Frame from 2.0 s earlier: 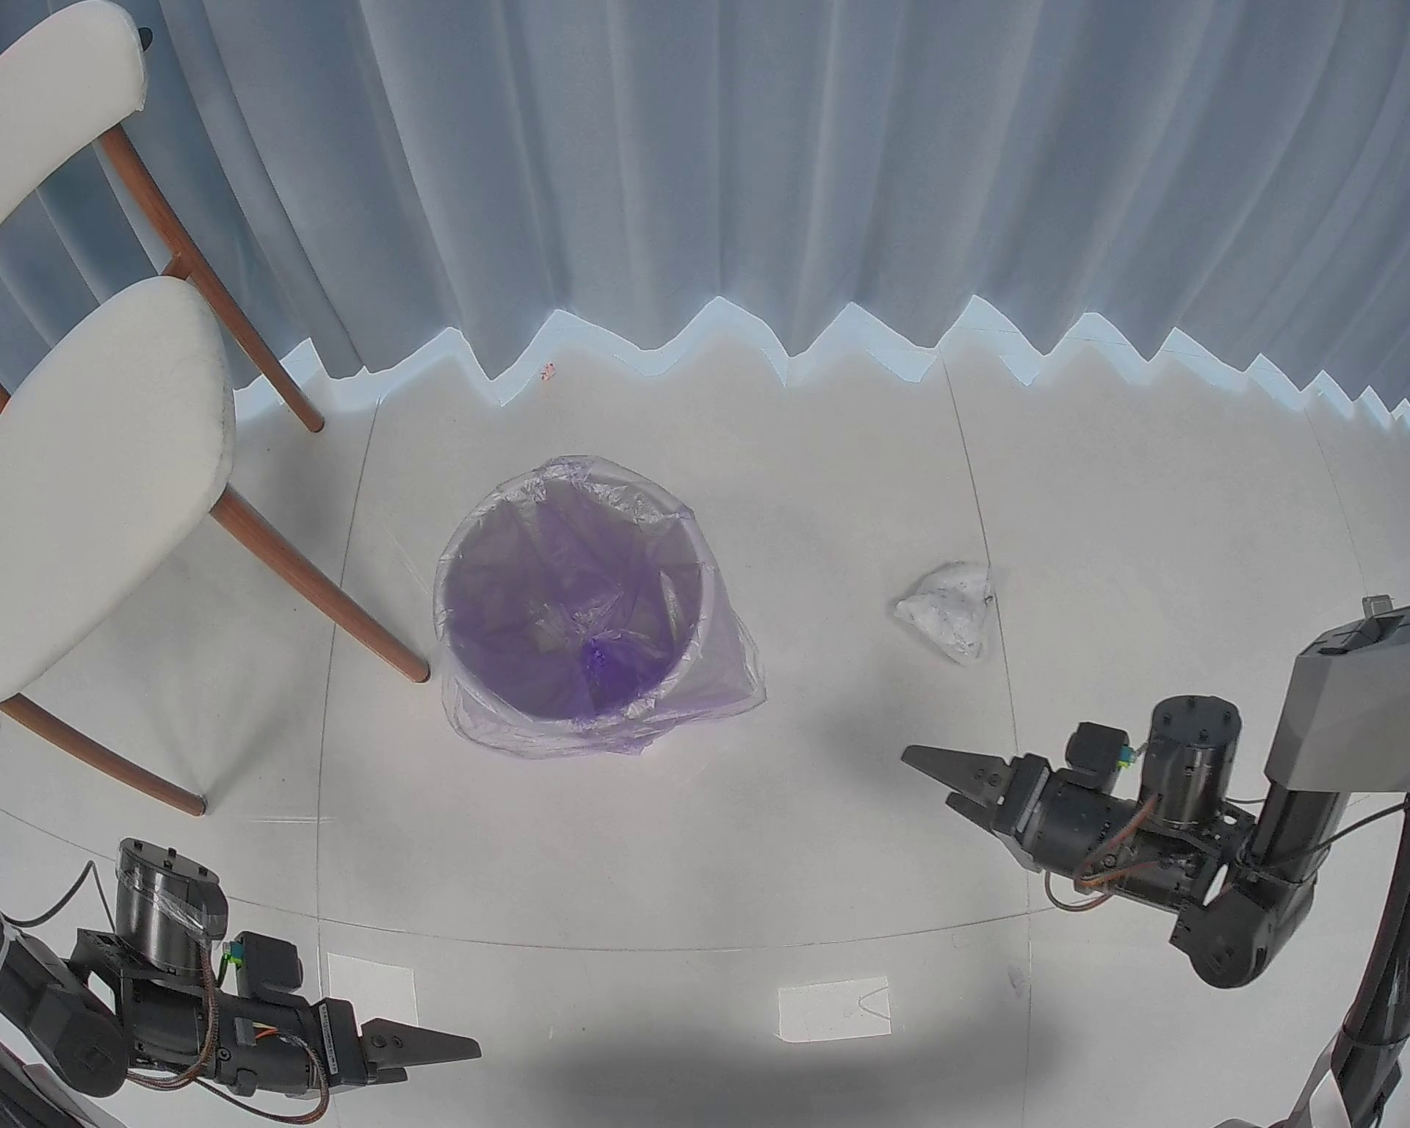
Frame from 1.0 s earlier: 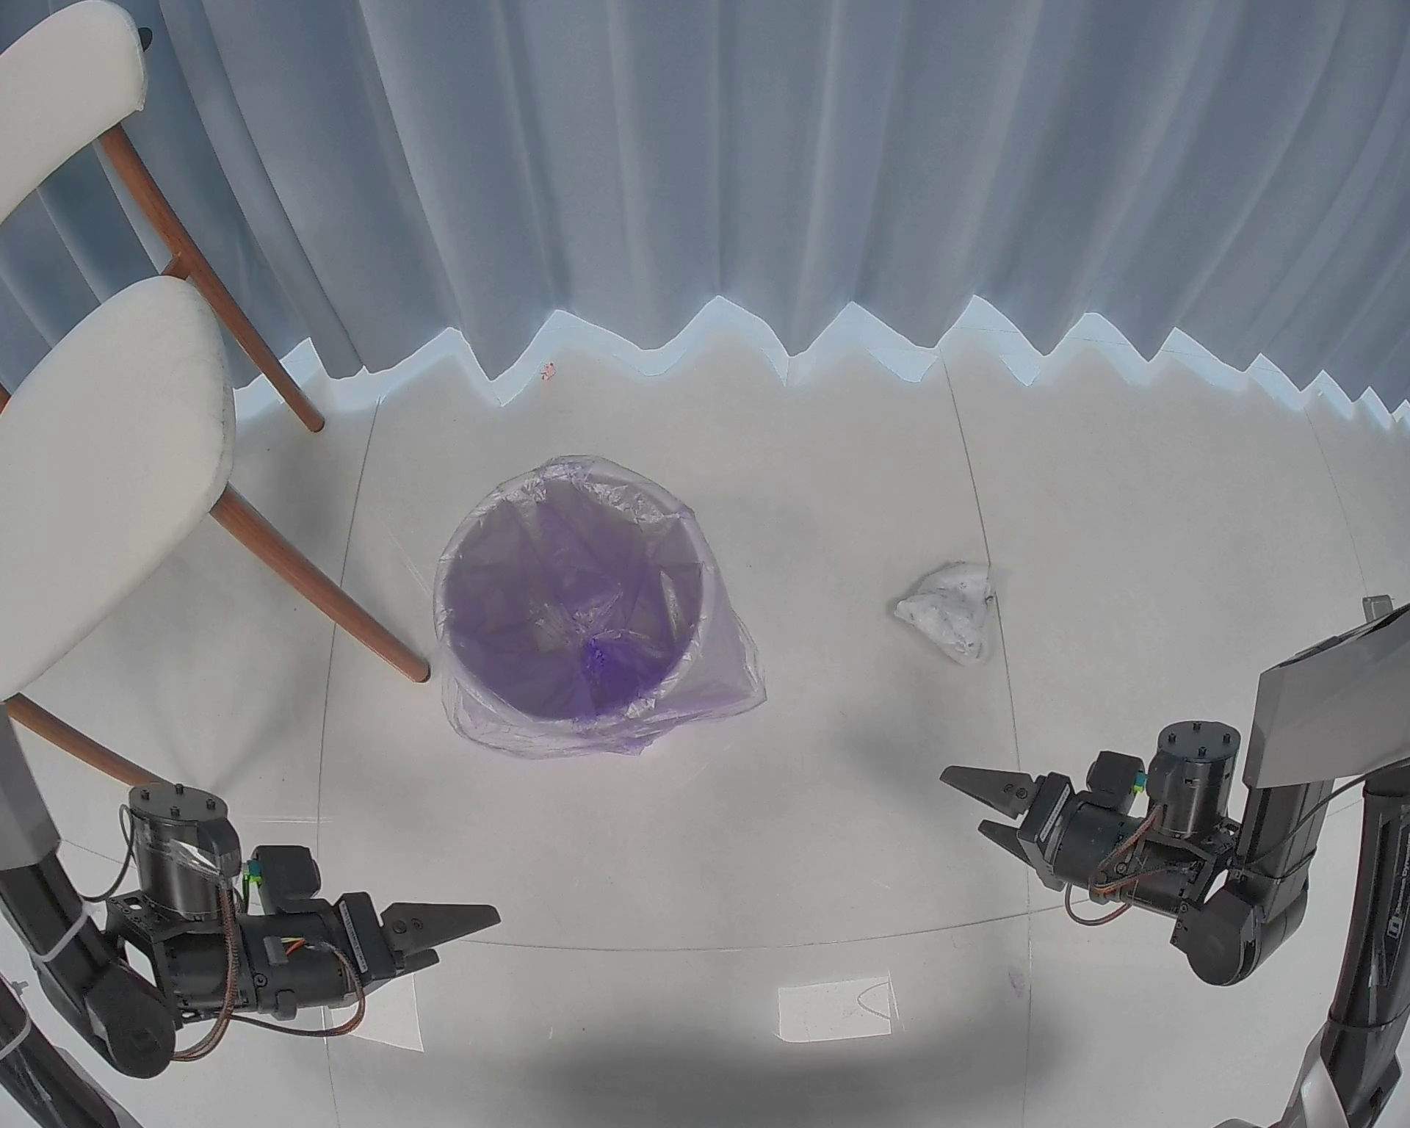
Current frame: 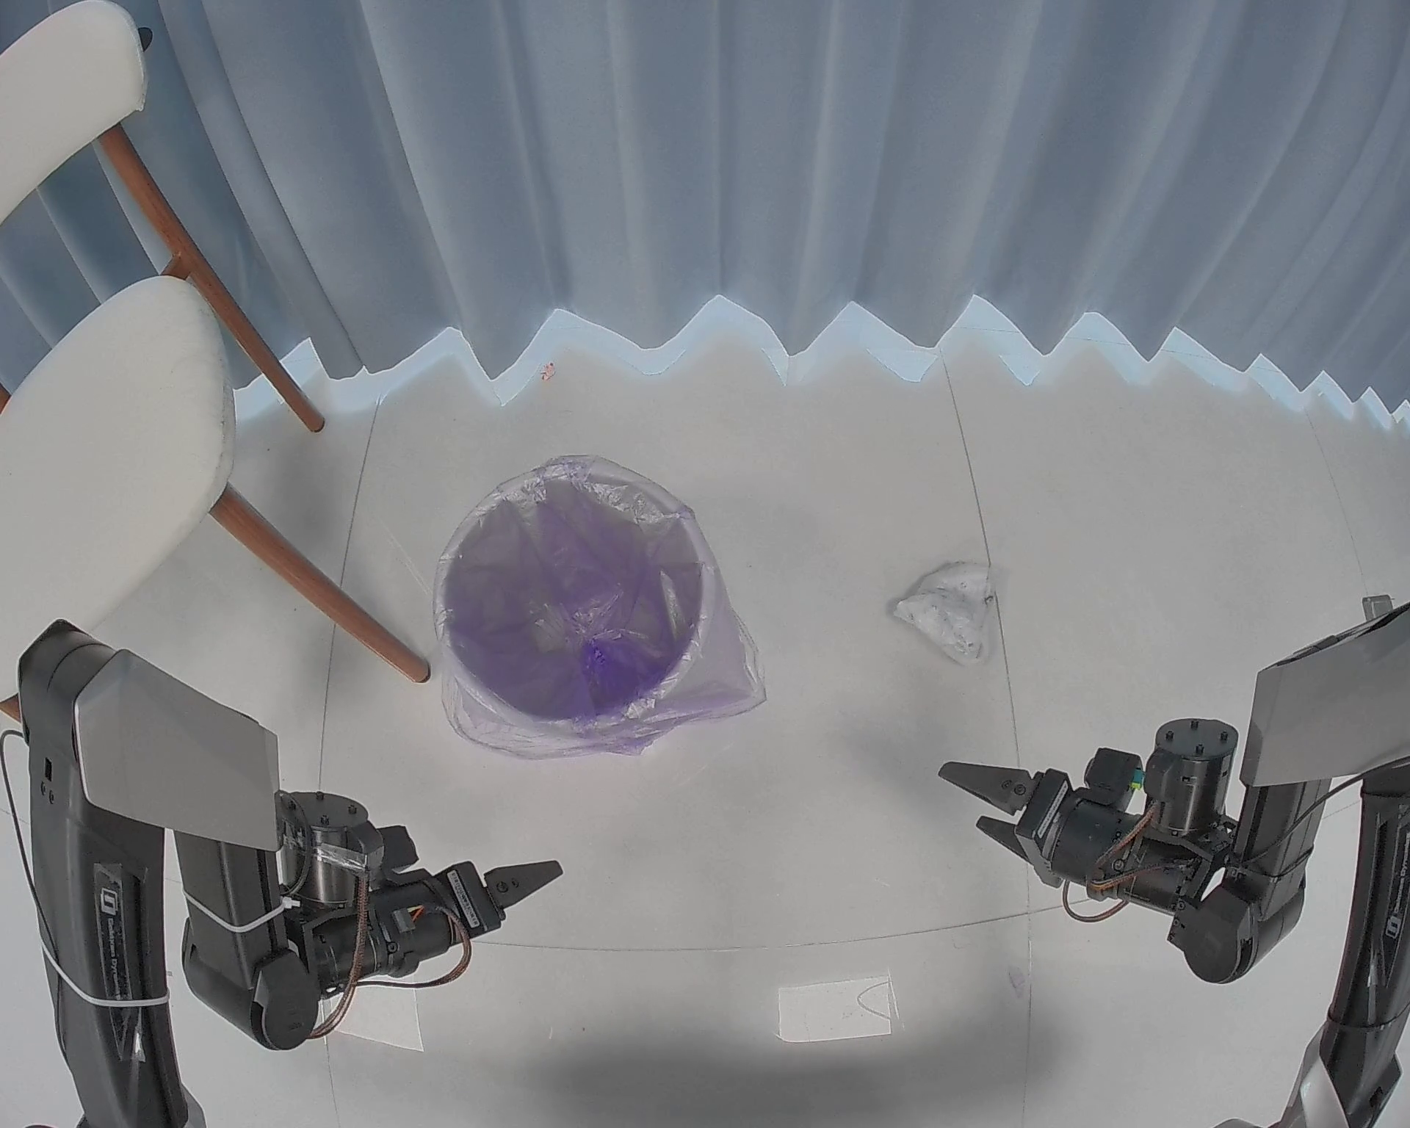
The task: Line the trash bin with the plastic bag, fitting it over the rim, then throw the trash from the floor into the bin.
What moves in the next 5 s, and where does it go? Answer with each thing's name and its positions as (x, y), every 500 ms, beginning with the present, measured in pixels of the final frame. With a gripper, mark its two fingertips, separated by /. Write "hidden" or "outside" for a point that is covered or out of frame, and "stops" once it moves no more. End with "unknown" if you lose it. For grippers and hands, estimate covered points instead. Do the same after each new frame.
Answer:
robot's left gripper: (488, 903)/(556, 871) (502, 845)/(567, 812) (506, 801)/(571, 766) (509, 776)/(573, 740) (514, 781)/(578, 746) (517, 782)/(578, 747) (509, 820)/(575, 783) (502, 776)/(574, 751) (531, 811)/(608, 797) (544, 756)/(621, 739) (534, 758)/(608, 740)

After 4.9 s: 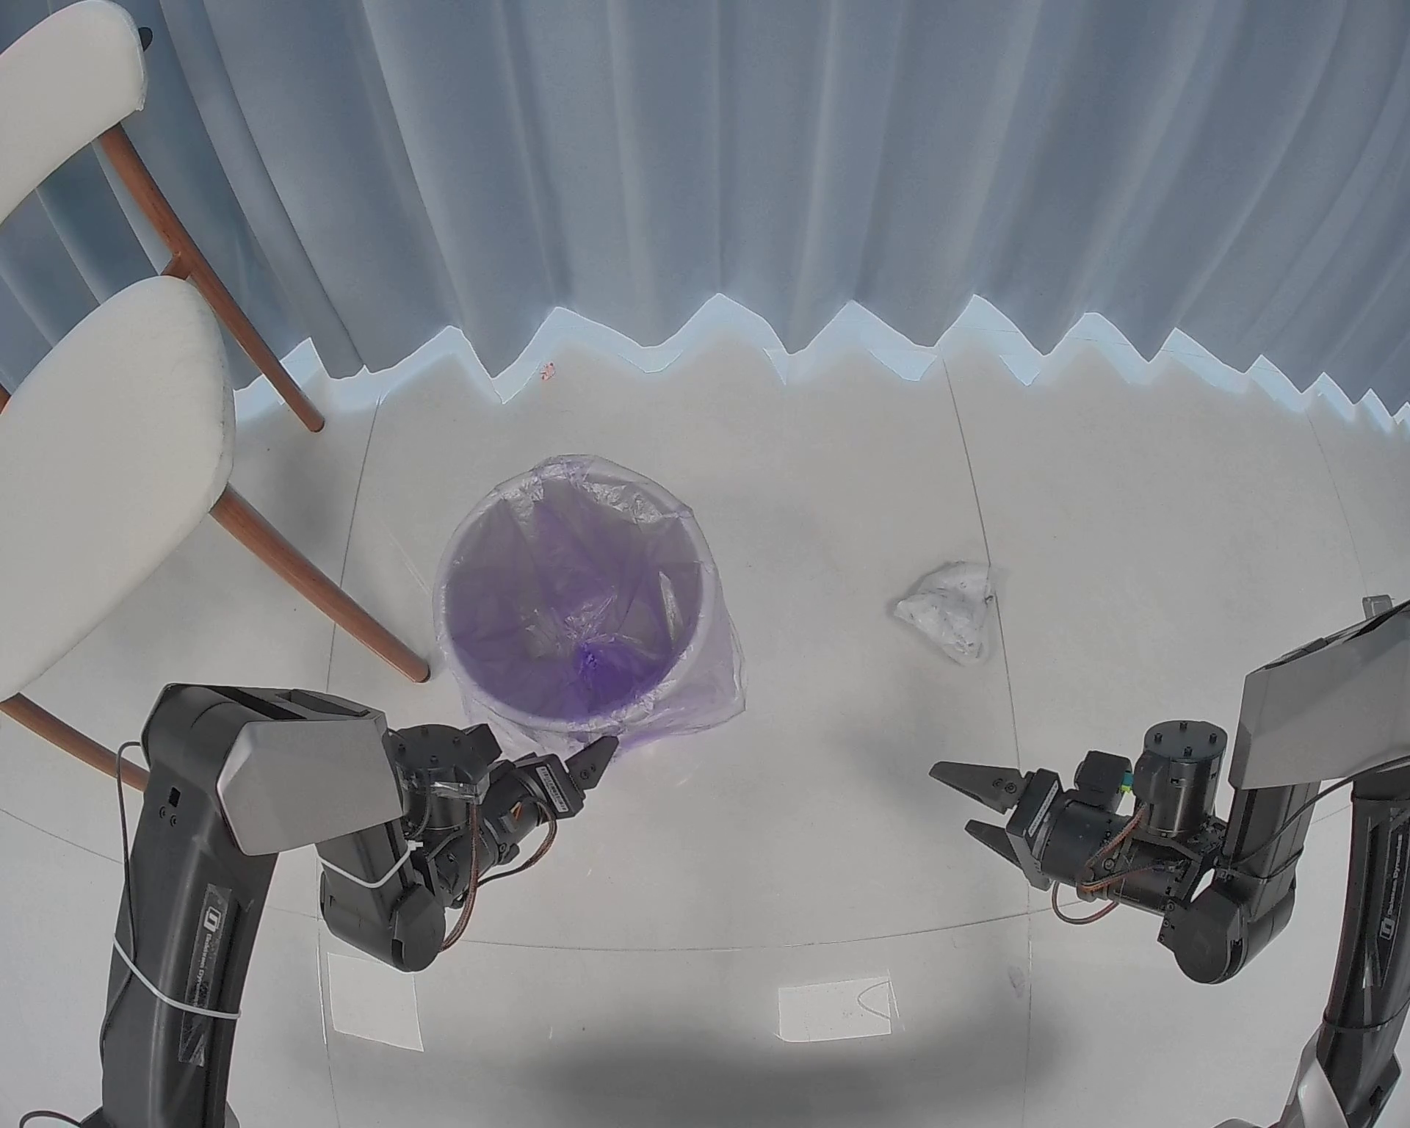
robot's left gripper: (536, 756)/(611, 738) (540, 775)/(612, 754) (546, 808)/(610, 769) (559, 787)/(619, 750) (564, 845)/(638, 830) (521, 658)/(593, 642) (334, 384)/(364, 306) (171, 304)/(190, 210) (139, 293)/(160, 198) (144, 305)/(166, 213) (148, 320)/(171, 230)
robot's right gripper: (938, 778)/(973, 833) (936, 782)/(971, 836) (934, 785)/(970, 838) (929, 788)/(965, 841) (924, 794)/(960, 847) (908, 815)/(947, 865) (862, 837)/(915, 880) (871, 768)/(910, 821) (906, 680)/(917, 749) (940, 587)/(958, 681) (974, 566)/(1034, 621)

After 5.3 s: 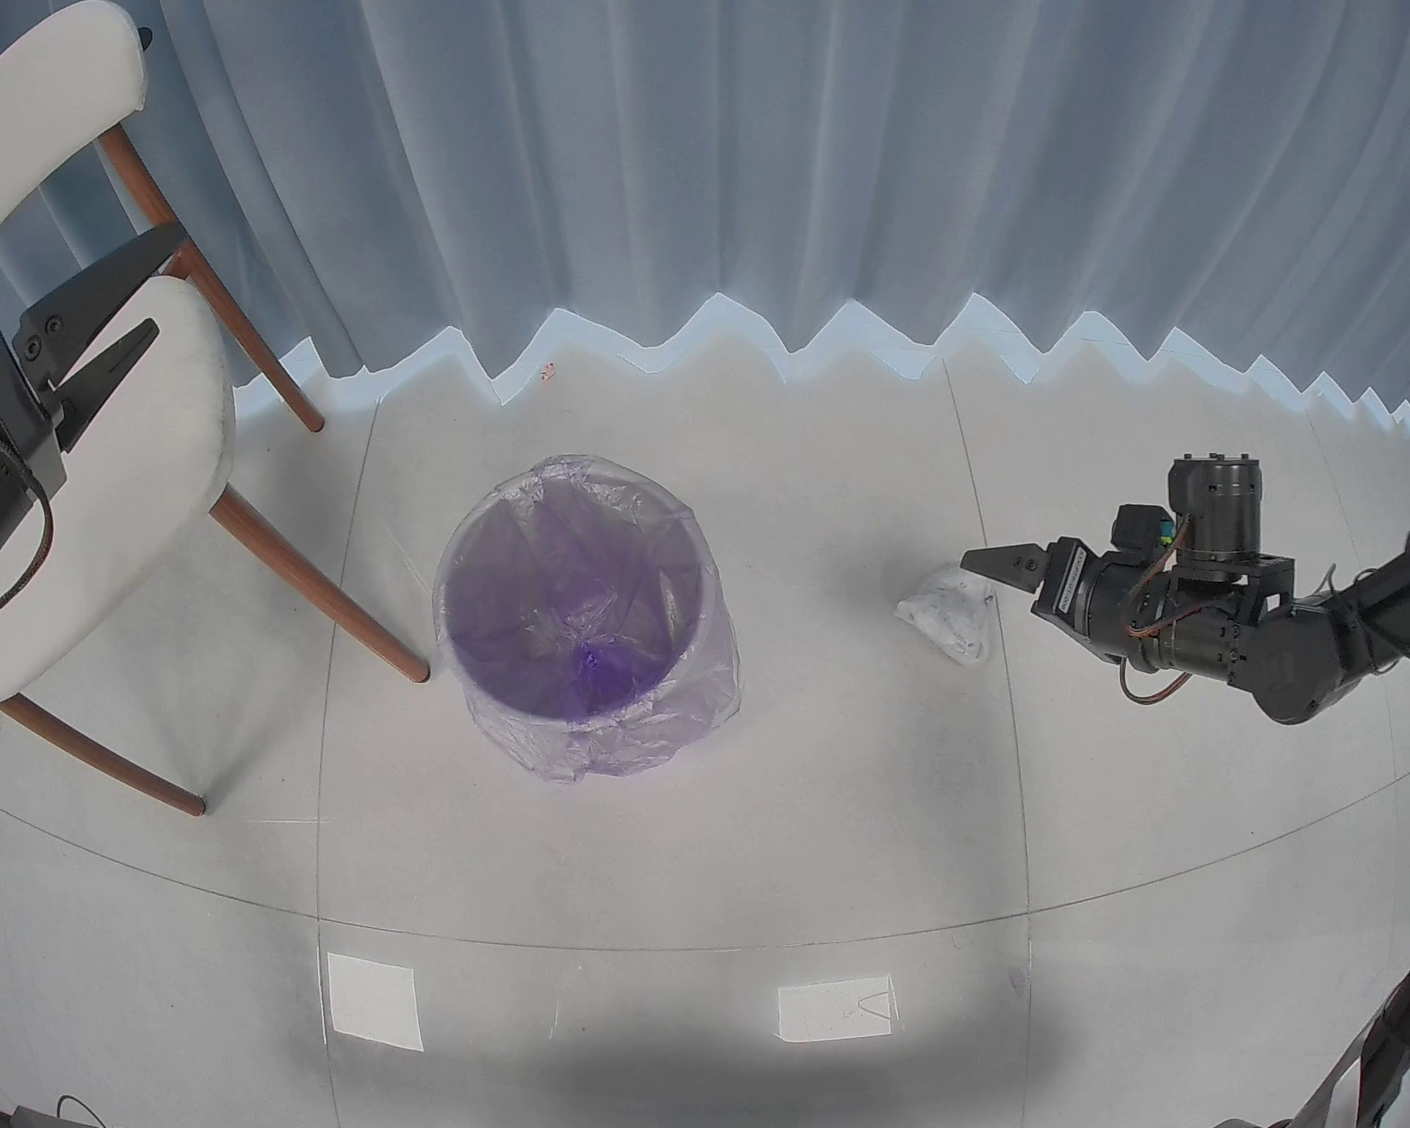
white crumpled trash: (947, 610) (947, 610) (947, 610) (947, 610) (944, 605) (955, 608) (962, 598) (951, 592) (910, 611) (850, 630) (745, 628)
robot's left gripper: (149, 322)/(172, 233) (152, 332)/(179, 246) (165, 344)/(193, 262) (181, 360)/(210, 283) (182, 361)/(211, 285) (180, 357)/(209, 280) (178, 353)/(204, 275) (176, 353)/(195, 279) (170, 347)/(185, 273) (169, 347)/(181, 273) (178, 353)/(190, 281)
robot's right gripper: (968, 568)/(1037, 614) (946, 587)/(1015, 617) (955, 602)/(1024, 619) (940, 613)/(1007, 623) (970, 612)/(974, 613) (983, 619)/(988, 620) (1000, 604)/(1005, 605) (995, 591)/(1000, 592) (964, 623)/(969, 624) (905, 639)/(911, 638) (806, 638)/(813, 636)

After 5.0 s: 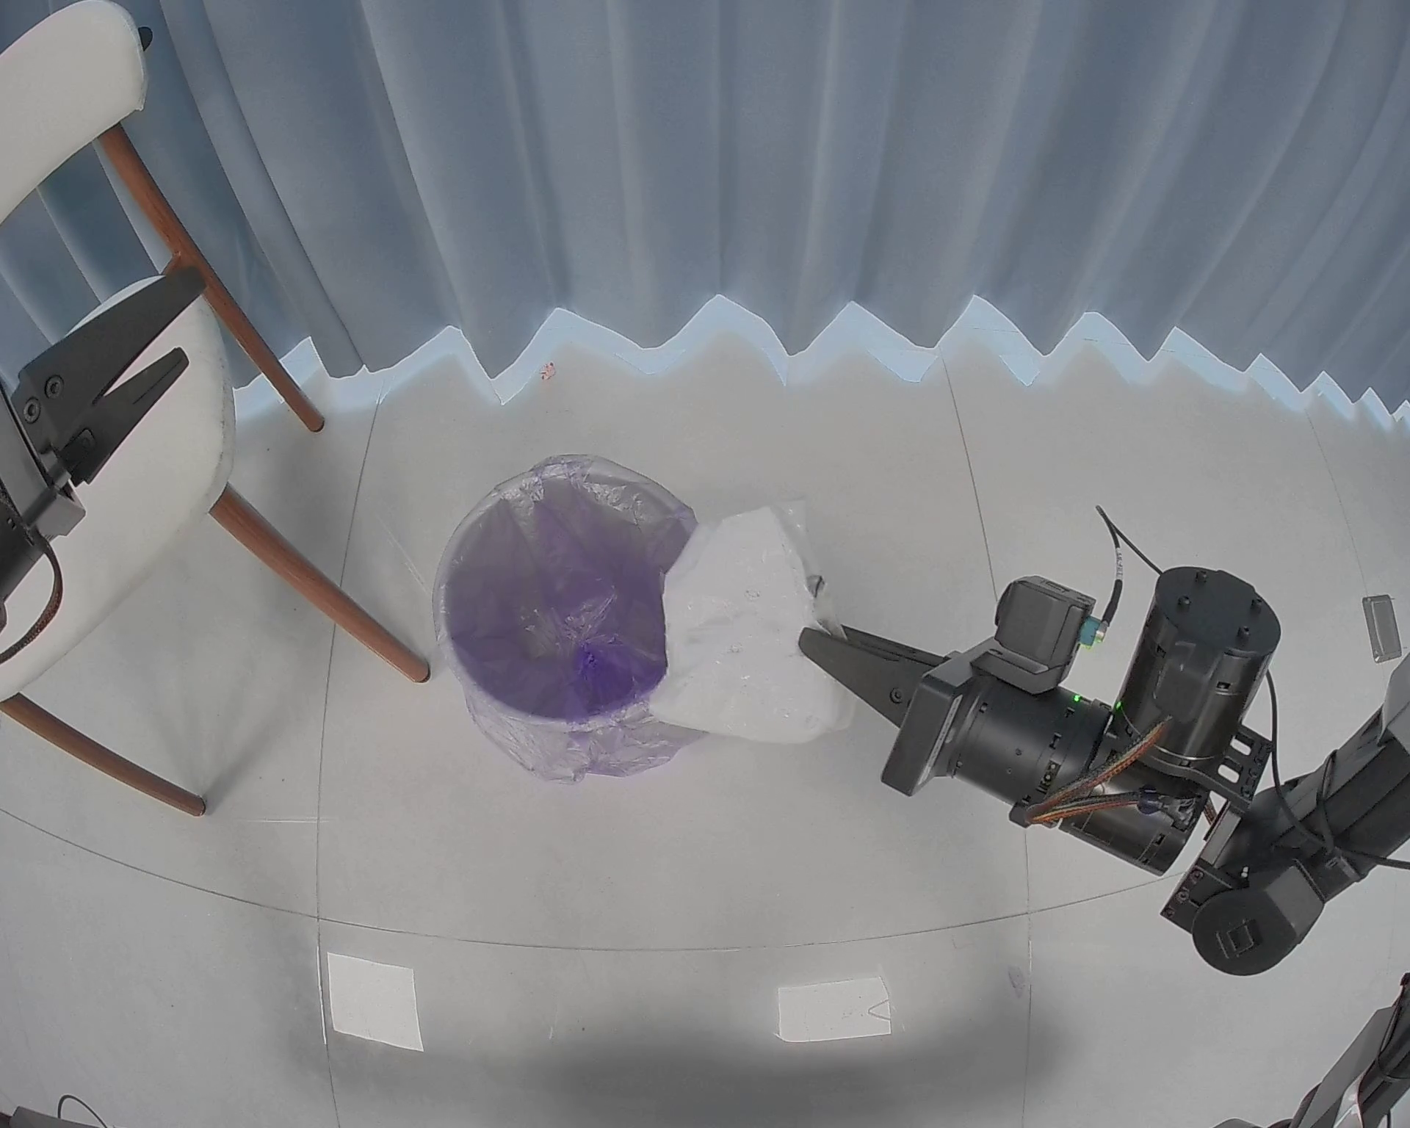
white crumpled trash: (745, 628) (640, 543) (596, 458) (584, 460) (584, 522) (577, 546) (599, 663) stops
robot's left gripper: (178, 353)/(190, 281) (187, 357)/(197, 286) (200, 372)/(213, 309) (205, 377)/(218, 315) (214, 388)/(228, 329) (218, 387)/(232, 329) (216, 384)/(228, 326) (213, 381)/(224, 322) (207, 376)/(215, 317) (202, 380)/(215, 331) (184, 383)/(190, 335)
robot's right gripper: (806, 638)/(813, 636) (700, 558)/(707, 556) (636, 465)/(644, 464) (632, 462)/(639, 462) (625, 538)/(631, 538) (619, 562)/(625, 561) (572, 572)/(652, 557) (579, 534)/(668, 521) (650, 541)/(745, 529) (859, 525)/(951, 504) (1116, 544)/(1188, 528)

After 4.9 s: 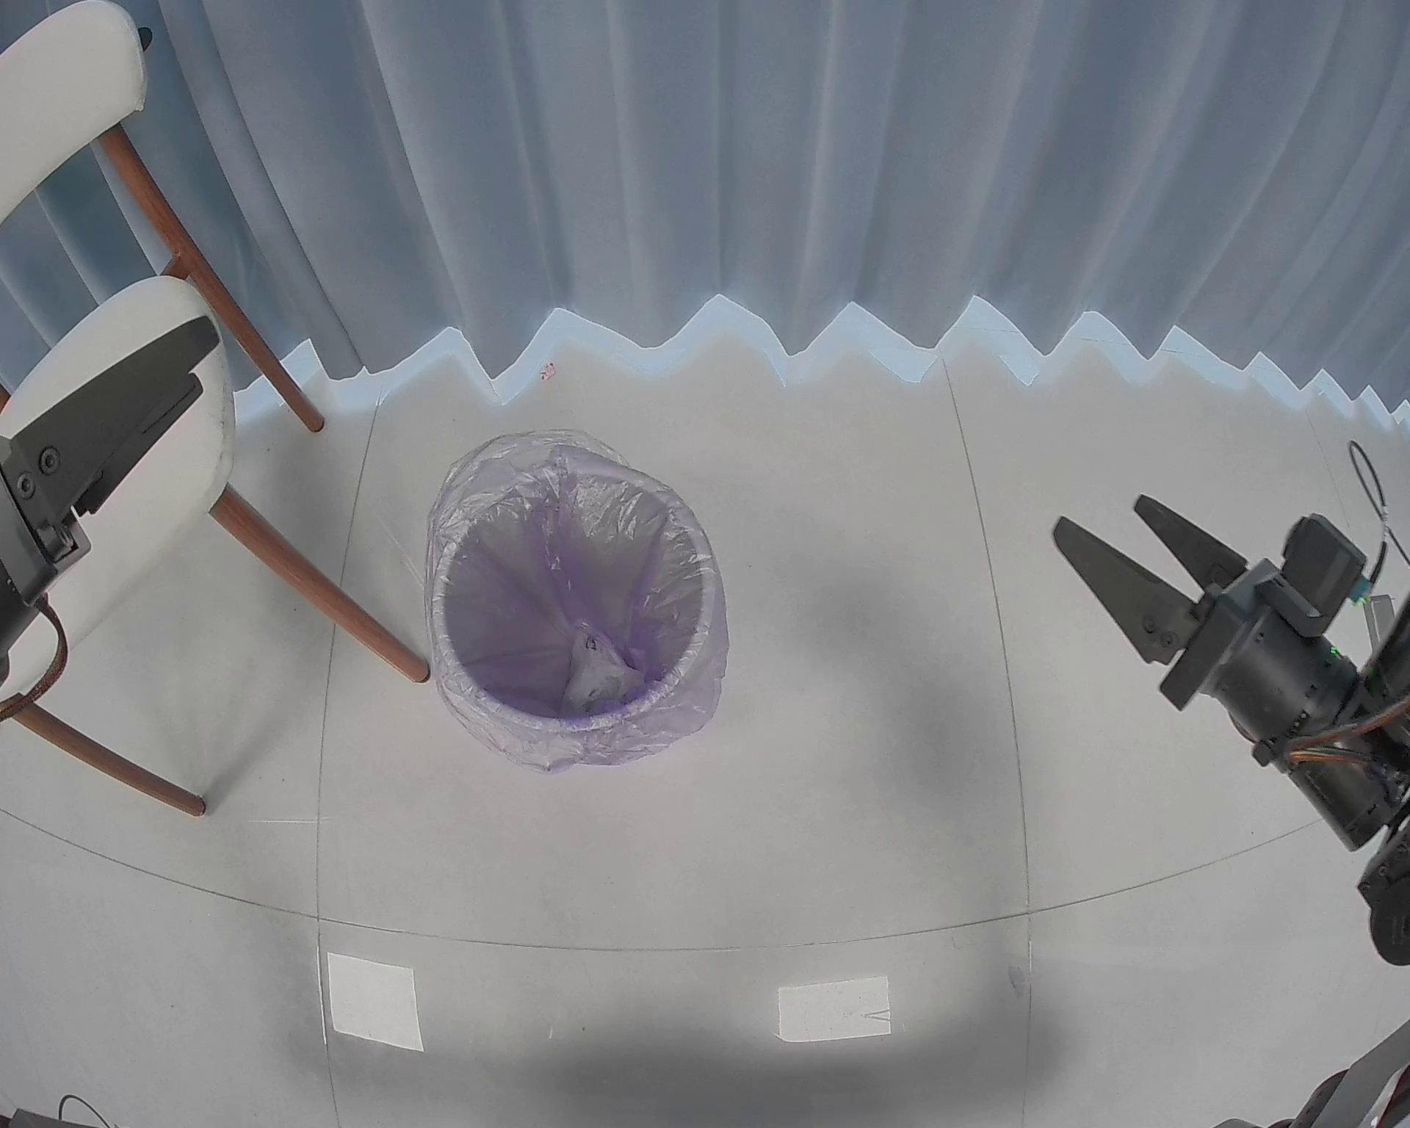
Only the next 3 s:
robot's left gripper: (190, 379)/(198, 332) (112, 480)/(96, 448) outside (68, 935)/(149, 989) (35, 942)/(120, 964) (43, 942)/(131, 972) (73, 952)/(174, 1007)
robot's right gripper: (1070, 532)/(1145, 513) (1306, 650)/(1364, 629) outside (1327, 934)/(1403, 875) (1335, 925)/(1409, 883) (1322, 946)/(1400, 894) (1339, 932)/outside

